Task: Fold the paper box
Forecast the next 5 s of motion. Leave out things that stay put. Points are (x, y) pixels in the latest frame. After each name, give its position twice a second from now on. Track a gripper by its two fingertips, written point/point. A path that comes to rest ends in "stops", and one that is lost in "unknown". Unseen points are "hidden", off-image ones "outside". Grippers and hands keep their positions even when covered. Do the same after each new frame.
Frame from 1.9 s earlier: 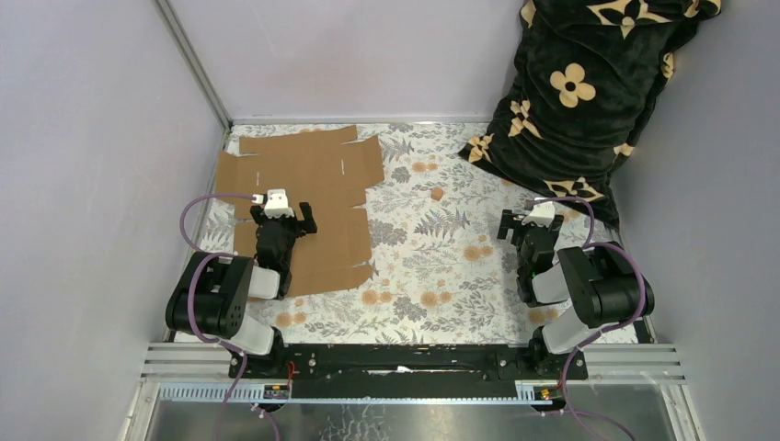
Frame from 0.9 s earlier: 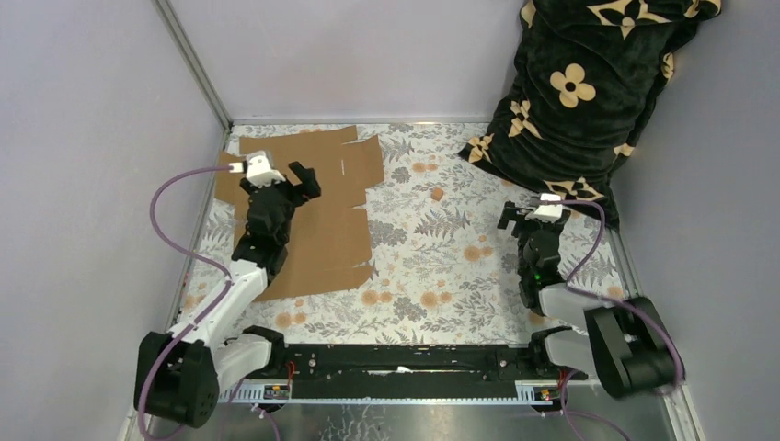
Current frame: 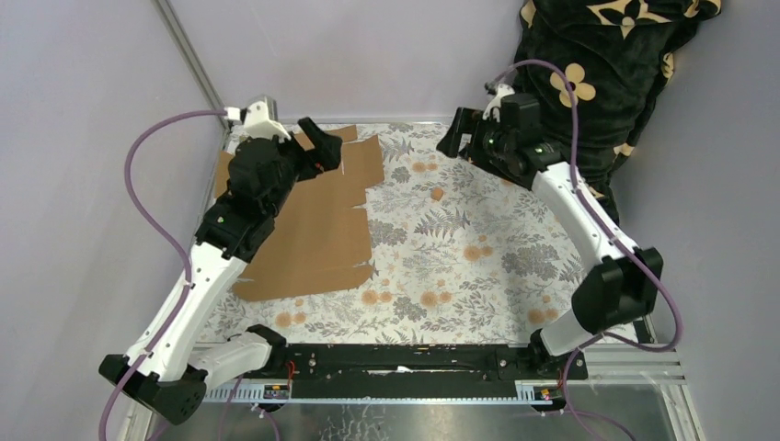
small orange-brown cube: (436, 194) (436, 194) (436, 194) (436, 194) (438, 194) (448, 200) (488, 236) (518, 278) (517, 294) (517, 301) (517, 301)
robot's left gripper: (304, 147)/(337, 136) (312, 197)/(345, 188) (308, 208)/(340, 198) (307, 212)/(339, 202) (306, 211)/(338, 202) (305, 214)/(337, 205) (306, 214)/(338, 206) (316, 212)/(348, 206) (323, 211)/(353, 205) (320, 210)/(351, 203) (294, 212)/(321, 197)
robot's right gripper: (439, 146)/(468, 149) (436, 191)/(460, 192) (429, 182)/(449, 184) (427, 192)/(448, 194) (432, 197)/(447, 198) (441, 197)/(449, 197) (497, 233)/(505, 235) (516, 279)/(524, 282) (514, 287)/(528, 297) (494, 244)/(523, 262) (414, 164)/(438, 171)

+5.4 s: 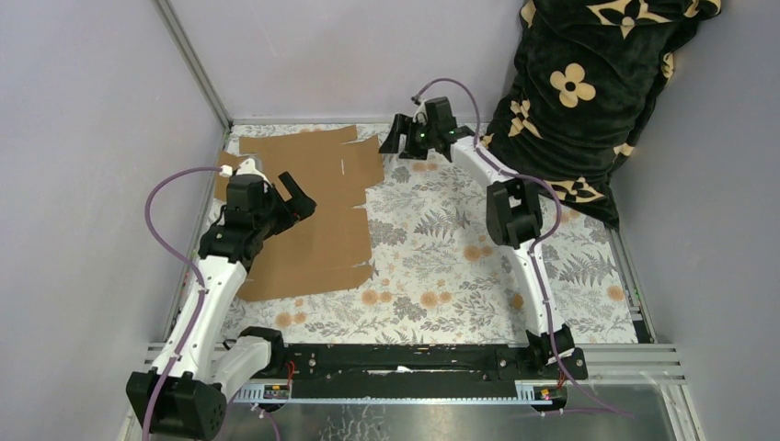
brown cardboard box blank: (301, 212) (301, 212) (319, 214) (350, 217) (373, 229) (392, 244) (401, 250) (400, 252) (404, 246) (414, 249) (418, 258)
robot's left gripper: (285, 217)/(313, 202) (282, 220)/(311, 205) (281, 220)/(310, 205) (284, 221)/(313, 206) (291, 198)/(320, 185) (303, 178)/(330, 168) (314, 195)/(338, 187) (334, 200)/(343, 198) (339, 190)/(342, 190) (346, 204)/(348, 204) (344, 217)/(344, 217)
robot's right gripper: (380, 152)/(399, 156) (358, 167)/(375, 169) (374, 175)/(374, 175) (420, 178)/(420, 178) (465, 212)/(465, 212) (480, 219)/(480, 219) (480, 221)/(480, 221) (477, 221)/(477, 221) (479, 216)/(479, 216) (484, 212)/(484, 212) (492, 231)/(492, 231)

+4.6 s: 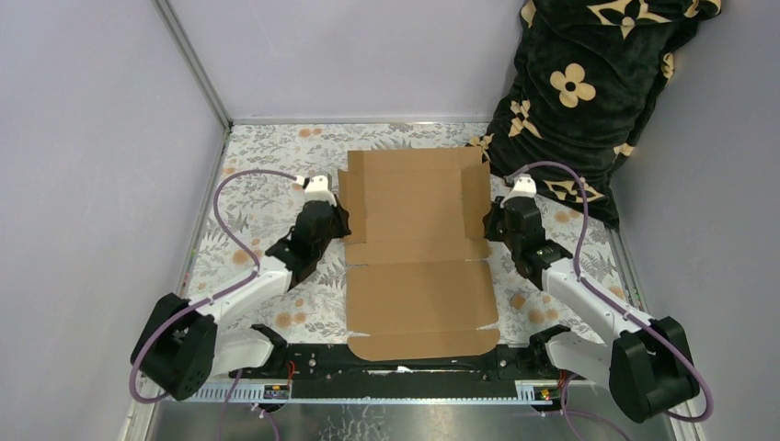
brown cardboard box blank: (418, 251) (418, 261) (412, 273) (410, 272) (408, 268) (407, 265) (407, 262) (407, 263) (404, 274) (401, 286) (401, 286)
robot's left gripper: (346, 211)/(347, 211) (342, 221)/(342, 221) (335, 224)/(335, 224) (330, 219)/(331, 219) (332, 209)/(333, 209) (336, 194)/(338, 194) (344, 180)/(346, 181) (351, 174)/(354, 174) (337, 154)/(340, 154) (335, 166)/(344, 167) (345, 186)/(356, 187)
robot's right gripper: (486, 218)/(486, 218) (493, 232)/(493, 232) (485, 206)/(506, 210) (428, 163)/(451, 152) (419, 135)/(431, 124) (413, 146)/(417, 140) (413, 152)/(411, 149) (412, 160)/(410, 157) (412, 179)/(410, 179) (413, 183)/(412, 184) (413, 162)/(412, 163)

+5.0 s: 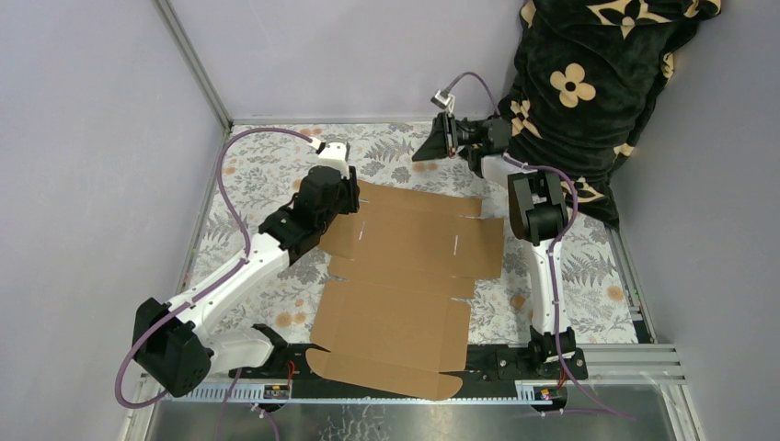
brown cardboard box blank: (401, 286) (401, 286) (401, 286) (401, 286) (401, 286) (401, 286) (401, 286) (401, 286) (398, 287) (401, 283) (411, 269)
robot's left gripper: (346, 186)/(357, 187) (349, 187)/(361, 188) (358, 188)/(370, 189) (364, 192)/(375, 194) (352, 207)/(384, 210) (348, 221)/(380, 221) stops
robot's right gripper: (413, 158)/(411, 159) (415, 131)/(412, 130) (467, 154)/(464, 157) (494, 145)/(507, 151) (511, 178)/(537, 194) (495, 217)/(511, 228) (486, 227)/(503, 233) (488, 229)/(505, 236) (484, 227)/(501, 233) (481, 234)/(482, 234) (497, 216)/(497, 216)

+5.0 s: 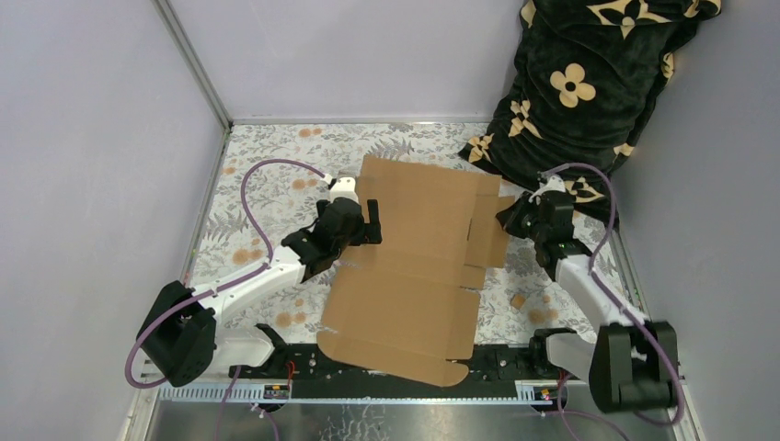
brown cardboard box blank: (412, 268) (430, 239) (427, 247) (421, 261) (413, 273) (410, 276) (419, 284) (422, 282) (415, 268) stops
robot's left gripper: (347, 225)/(378, 224) (346, 225)/(377, 224) (356, 216)/(388, 215) (387, 157)/(418, 164) (392, 135)/(416, 149) (405, 159)/(420, 174) (407, 179)/(409, 181) (400, 181)/(400, 181) (379, 162)/(379, 162) (363, 160)/(363, 160) (367, 163)/(367, 163)
robot's right gripper: (499, 215)/(499, 215) (523, 214)/(523, 214) (517, 218)/(517, 218) (509, 220)/(509, 220) (500, 222)/(500, 222) (494, 220)/(494, 220) (494, 223)/(494, 223) (487, 215)/(498, 214) (483, 190)/(504, 191) (467, 187)/(497, 188) (474, 182)/(508, 184)

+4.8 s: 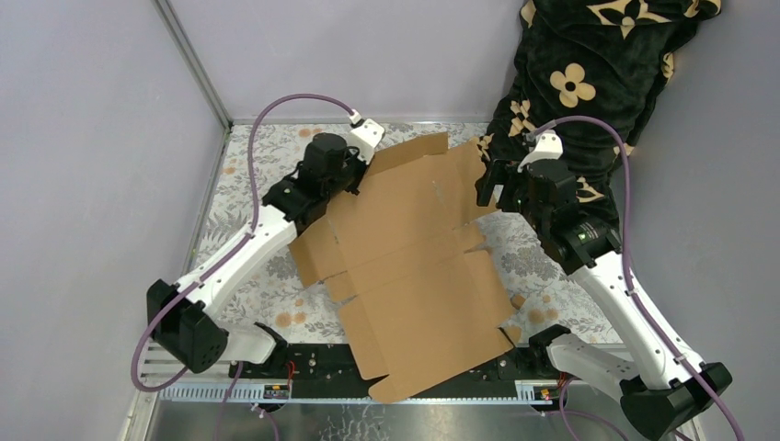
brown cardboard box blank: (408, 266) (423, 279) (414, 286) (408, 290) (407, 292) (407, 292) (408, 290) (403, 286) (401, 275) (418, 225) (409, 183)
robot's left gripper: (360, 163)/(360, 163) (388, 195)/(388, 195) (379, 203)/(379, 203) (376, 206)/(376, 206) (378, 207)/(378, 207) (380, 208)/(380, 208) (383, 200)/(383, 200) (383, 185)/(383, 185) (386, 177)/(386, 177) (386, 149)/(386, 149) (369, 129)/(369, 129)
robot's right gripper: (478, 182)/(513, 184) (476, 183)/(510, 187) (519, 168)/(551, 182) (504, 180)/(530, 188) (484, 187)/(502, 191) (470, 188)/(485, 190) (475, 199)/(476, 199) (477, 213)/(477, 214) (470, 215)/(470, 215) (467, 187)/(479, 189) (471, 186)/(494, 191)

